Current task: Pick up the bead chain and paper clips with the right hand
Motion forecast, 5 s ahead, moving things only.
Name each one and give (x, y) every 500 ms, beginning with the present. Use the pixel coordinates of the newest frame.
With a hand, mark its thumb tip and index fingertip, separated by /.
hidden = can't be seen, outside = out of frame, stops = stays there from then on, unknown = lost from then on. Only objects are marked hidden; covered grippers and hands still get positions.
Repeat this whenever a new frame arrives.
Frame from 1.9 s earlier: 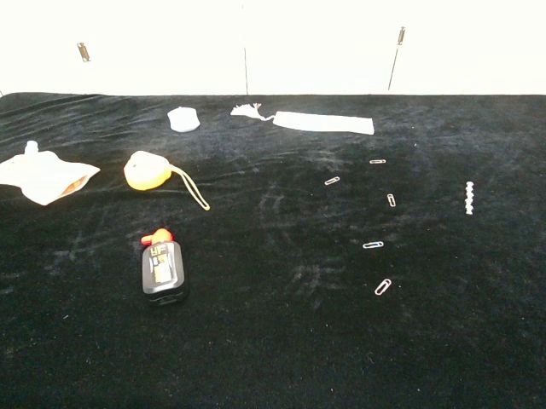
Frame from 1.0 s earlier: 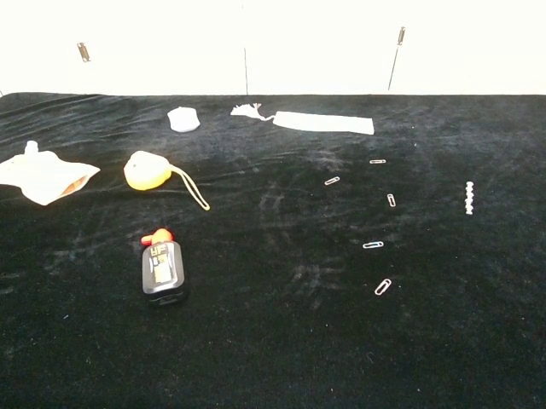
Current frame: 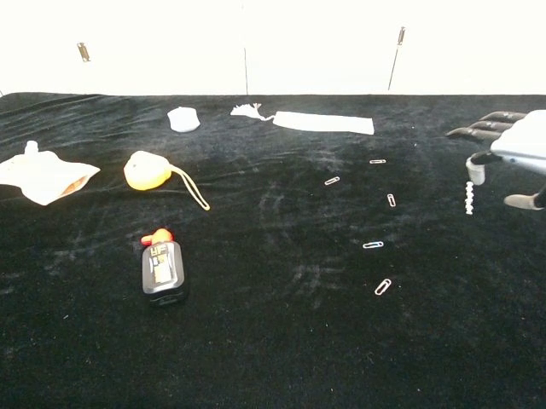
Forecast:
silver bead chain: (469, 198) (469, 198) (469, 198) (469, 198) (470, 196) (463, 191) (454, 177) (433, 182) (409, 202) (397, 192) (369, 180)
metal paper clip: (392, 200) (392, 200) (392, 200) (392, 200) (392, 200) (392, 200) (392, 200) (392, 200) (396, 200) (394, 188) (369, 177)
right robot hand: (505, 200)/(479, 184) (483, 205)/(462, 193) (478, 211)/(461, 200) (472, 213)/(459, 206) (470, 212)/(461, 206) (465, 205)/(456, 199) (458, 190)/(450, 183) (439, 193)/(432, 186) (415, 211)/(409, 204) (402, 201)/(398, 195) (372, 188)/(370, 181)

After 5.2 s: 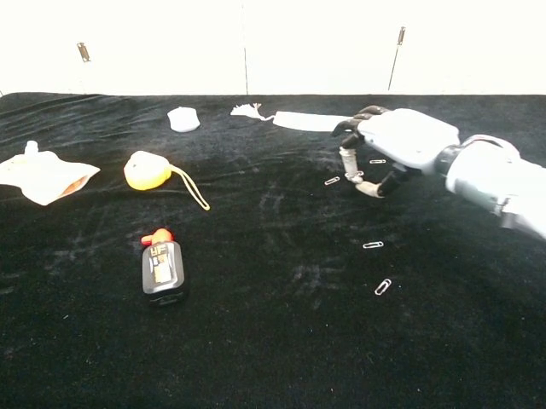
silver bead chain: (353, 177) (334, 173) (341, 179) (384, 209) (413, 242) (399, 242) (392, 239) (494, 185) hidden hidden hidden
metal paper clip: (355, 175) (336, 170) (339, 175) (375, 201) (401, 231) (389, 233) (384, 231) (475, 176) hidden hidden hidden
metal paper clip: (332, 181) (328, 177) (332, 180) (368, 207) (393, 238) (381, 239) (375, 236) (465, 181) hidden hidden hidden
metal paper clip: (373, 245) (373, 245) (373, 245) (373, 245) (373, 245) (373, 242) (375, 237) (466, 181) hidden hidden hidden
right robot hand: (356, 185)/(353, 178) (336, 181)/(333, 174) (344, 187)/(341, 179) (390, 220)/(386, 211) (421, 255)/(416, 247) (407, 255)/(403, 246) (401, 251)/(396, 244) (499, 199)/(502, 187) outside outside outside

